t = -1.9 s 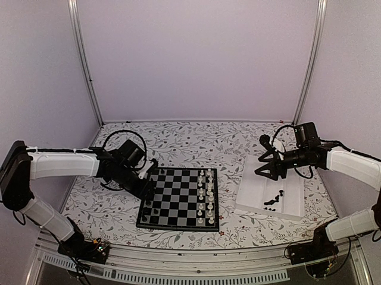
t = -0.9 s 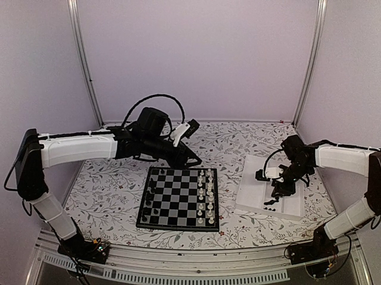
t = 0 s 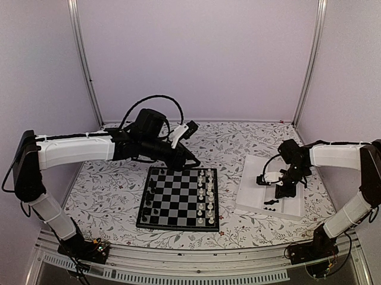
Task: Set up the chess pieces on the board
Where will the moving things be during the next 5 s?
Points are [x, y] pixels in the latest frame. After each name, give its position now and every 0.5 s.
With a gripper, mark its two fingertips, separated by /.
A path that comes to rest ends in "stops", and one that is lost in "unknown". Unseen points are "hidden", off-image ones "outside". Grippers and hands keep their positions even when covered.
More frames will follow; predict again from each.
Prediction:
black pawn: [277, 197] [252, 171] [207, 168] [181, 192] [177, 198] [177, 198] [177, 198] [177, 198] [177, 197] hidden hidden
robot's left gripper: [194, 158]/[200, 164] [189, 154]/[195, 160] [162, 128]/[170, 131] [146, 118]/[155, 120] [148, 120]/[156, 122] [171, 164]/[178, 170] [176, 196]/[182, 202] [174, 198]/[178, 202] [177, 197]/[178, 198] [165, 196]/[166, 197] [157, 200]/[158, 201]
robot's right gripper: [276, 197]/[277, 194] [262, 168]/[263, 166] [204, 167]/[204, 165] [177, 198]/[177, 195] [181, 201]/[180, 191] [245, 164]/[247, 154] [266, 162]/[270, 151] [265, 163]/[269, 152] stops

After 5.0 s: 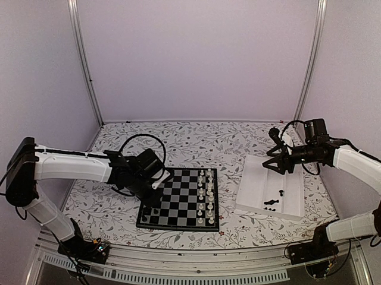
black knight: [268, 203] [268, 203] [268, 203] [268, 203] [269, 201] [269, 190] [261, 180] [257, 176] [250, 175] [230, 166] hidden
black rook: [275, 201] [275, 201] [275, 201] [275, 201] [276, 201] [276, 190] [268, 181] [264, 178] [263, 182] [261, 187] [258, 185]
robot's left gripper: [157, 200]/[158, 201] [154, 200]/[159, 204] [181, 176]/[187, 181] [200, 174]/[206, 179] [199, 176]/[205, 181] [213, 171]/[219, 176] [238, 172]/[243, 173] [254, 177]/[259, 176] [257, 178]/[258, 178] [213, 152]/[214, 152] [158, 174]/[159, 174]
robot's right gripper: [263, 165]/[267, 154] [263, 165]/[267, 155] [269, 181]/[272, 172] [276, 203]/[277, 193] [277, 207]/[277, 203] [278, 191]/[278, 188] [266, 182]/[266, 180] [265, 182]/[265, 179] [265, 185]/[265, 183] [261, 192]/[261, 190] [259, 189]/[259, 186]

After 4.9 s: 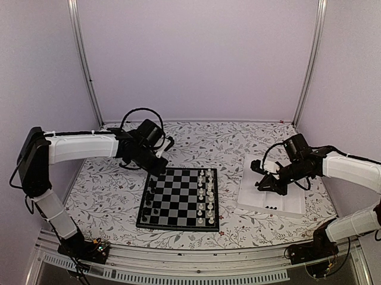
black rook: [258, 185] [258, 184] [258, 184] [258, 185] [258, 180] [242, 158] [237, 158] [239, 159] [239, 159] [235, 152] [236, 145]
robot's left gripper: [163, 170]/[164, 171] [154, 175]/[154, 176] [152, 177]/[153, 177] [151, 176]/[155, 178] [150, 156]/[157, 159] [195, 144]/[201, 145] [226, 154]/[232, 155] [236, 159]/[239, 159] [237, 159]/[239, 159] [227, 156]/[229, 156] [230, 138]/[231, 138]
robot's right gripper: [259, 189]/[259, 187] [259, 188]/[259, 186] [259, 189]/[259, 186] [259, 189]/[259, 186] [259, 187]/[260, 184] [242, 159]/[242, 155] [238, 165]/[238, 161] [237, 166]/[237, 163] [237, 168]/[237, 161] [254, 140]/[256, 129] [249, 143]/[244, 143]

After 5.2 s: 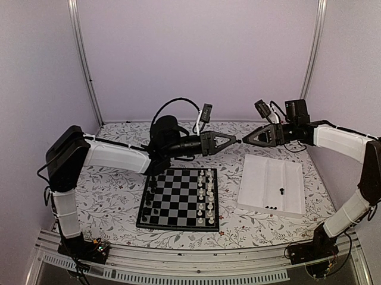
black rook: [239, 141] [239, 142] [239, 139] [230, 136] [201, 163] [184, 188] [183, 194] [183, 194] [183, 194] [183, 194] [180, 190]
robot's left gripper: [233, 138]/[234, 138] [235, 139]/[236, 139] [237, 139]/[238, 139] [220, 138]/[227, 139] [122, 111]/[143, 110] [119, 116]/[138, 118] [121, 116]/[139, 118] [140, 119]/[153, 124] [166, 172]/[173, 178] [176, 190]/[183, 198] [183, 191]/[187, 195]
robot's right gripper: [249, 141]/[243, 142] [244, 143]/[240, 145] [243, 144]/[241, 144] [237, 133]/[237, 133] [201, 169]/[201, 167] [187, 193]/[187, 190] [184, 195]/[184, 189] [201, 194]/[201, 182] [254, 160]/[259, 150] stops

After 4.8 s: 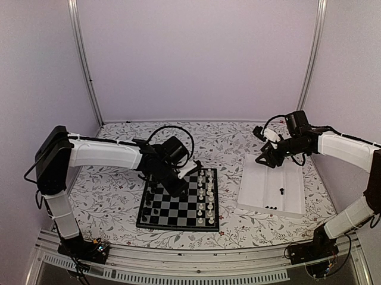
black rook: [183, 194] [175, 183] [166, 173] [155, 161] [154, 164] [155, 171] stops
black pawn: [282, 191] [282, 191] [282, 191] [282, 191] [282, 191] [282, 191] [282, 191] [282, 191] [282, 191] [278, 190] [274, 189]
robot's left gripper: [182, 190]/[186, 195] [183, 192]/[186, 196] [176, 183]/[178, 185] [153, 159]/[155, 160] [152, 163]/[155, 164] [154, 167]/[157, 168] [150, 155]/[158, 158] [185, 140]/[192, 147] [184, 153]/[191, 160] stops
robot's right gripper: [256, 161]/[262, 151] [256, 162]/[262, 151] [256, 162]/[262, 152] [256, 162]/[262, 152] [256, 162]/[261, 152] [256, 162]/[261, 152] [258, 163]/[263, 153] [276, 183]/[278, 173] [281, 192]/[282, 185] [282, 195]/[283, 190] [278, 198]/[278, 196]

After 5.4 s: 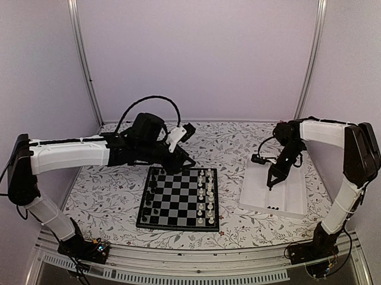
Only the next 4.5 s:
black pawn: [270, 188] [264, 188] hidden hidden hidden hidden hidden [255, 181] hidden hidden
robot's left gripper: [189, 157]/[195, 165] [238, 179]/[245, 189] [255, 173]/[263, 182] [255, 176]/[262, 183] [253, 178]/[260, 185] [254, 179]/[260, 185] [255, 180]/[259, 184] [255, 184]/[257, 186] [210, 168]/[212, 170] [165, 193]/[166, 194]
robot's right gripper: [269, 186]/[269, 185] [262, 183]/[262, 183] [258, 179]/[258, 179] [258, 179]/[258, 178] [257, 179]/[258, 178] [257, 178]/[258, 178] [257, 178]/[258, 178] [257, 167]/[259, 165] [265, 156]/[269, 149] [267, 152]/[270, 141]

